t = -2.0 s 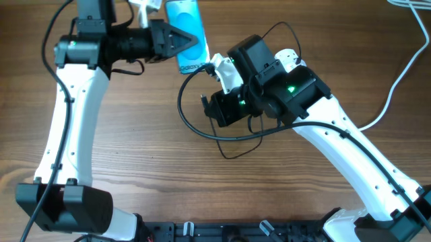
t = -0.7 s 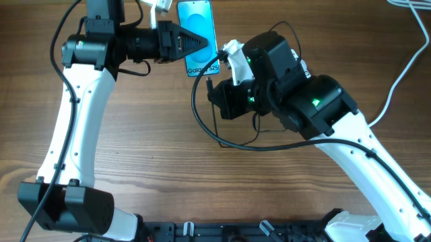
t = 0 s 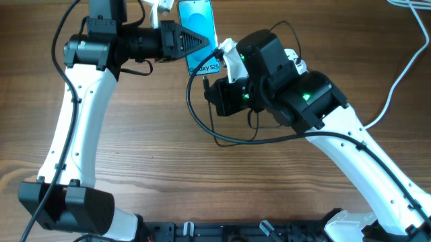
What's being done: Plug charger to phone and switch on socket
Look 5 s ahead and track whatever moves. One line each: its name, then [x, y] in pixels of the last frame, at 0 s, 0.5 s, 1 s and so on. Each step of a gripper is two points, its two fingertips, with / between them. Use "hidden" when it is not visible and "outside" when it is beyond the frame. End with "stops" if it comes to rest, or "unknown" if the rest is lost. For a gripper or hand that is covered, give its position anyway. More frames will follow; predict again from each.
Galaxy phone with blue screen: [199, 37] [197, 36] [197, 36] [197, 38] [198, 39] [197, 42] [194, 54] [202, 76] [214, 88] [217, 90] [220, 94]
black charger cable: [248, 93] [248, 93] [247, 92] [247, 92] [247, 92] [247, 93] [246, 97] [248, 101] [254, 103] [256, 103] [258, 104]
robot's left gripper: [206, 42]/[206, 42] [205, 41]/[205, 41] [205, 42]/[205, 42] [204, 43]/[205, 42] [206, 44]/[207, 44] [205, 48]/[205, 48] [203, 55]/[204, 55] [207, 89]/[208, 89] [222, 95]/[223, 94] [221, 97]/[222, 97] [218, 98]/[220, 98]
robot's right gripper: [207, 95]/[207, 95] [207, 94]/[207, 94] [206, 94]/[206, 93] [206, 94]/[206, 93] [206, 93]/[206, 93] [205, 94]/[205, 93] [198, 93]/[218, 86] [234, 92]/[271, 91] [245, 92]/[283, 92] [244, 98]/[281, 99] [242, 99]/[279, 100]

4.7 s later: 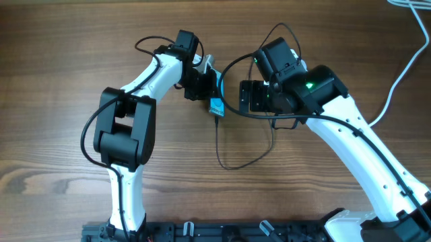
Galaxy phone with blue screen: [217, 92] [223, 95] [226, 97] stops
robot's left gripper: [220, 97]/[221, 96] [215, 102]/[220, 100] [209, 105]/[223, 102] [183, 85]/[212, 79] [166, 69]/[199, 64] stops
robot's right gripper: [244, 98]/[280, 99] [241, 98]/[277, 99] [240, 99]/[276, 100] [290, 69]/[325, 80] [322, 54]/[356, 67] [315, 64]/[347, 71] [316, 69]/[345, 77] [312, 69]/[340, 80] [308, 72]/[334, 83] [306, 74]/[331, 86] [309, 73]/[336, 86]

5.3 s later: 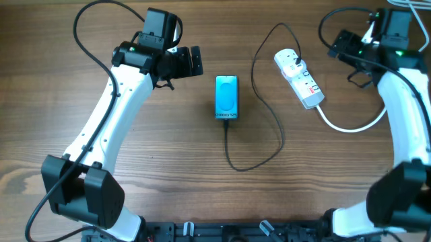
robot's left gripper: [166, 69]/[199, 64] [166, 69]/[199, 64] [166, 69]/[199, 64] [166, 69]/[199, 64] [165, 69]/[198, 64] [165, 69]/[198, 64] [165, 69]/[198, 64] [165, 69]/[198, 64] [165, 69]/[198, 64] [157, 67]/[191, 64] [146, 83]/[181, 81]
robot's right gripper: [336, 44]/[367, 59] [351, 69]/[392, 83] [341, 124]/[381, 138] [331, 118]/[369, 131] [325, 129]/[363, 132] [318, 122]/[355, 120] [307, 125]/[344, 121] stops

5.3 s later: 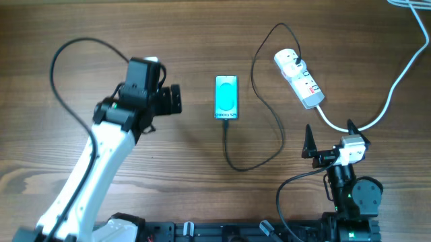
robot's left gripper: [139, 99]/[174, 97] [138, 121]/[173, 123] [136, 138]/[170, 141] [136, 129]/[170, 134] [120, 128]/[155, 130] [116, 128]/[152, 129] stops

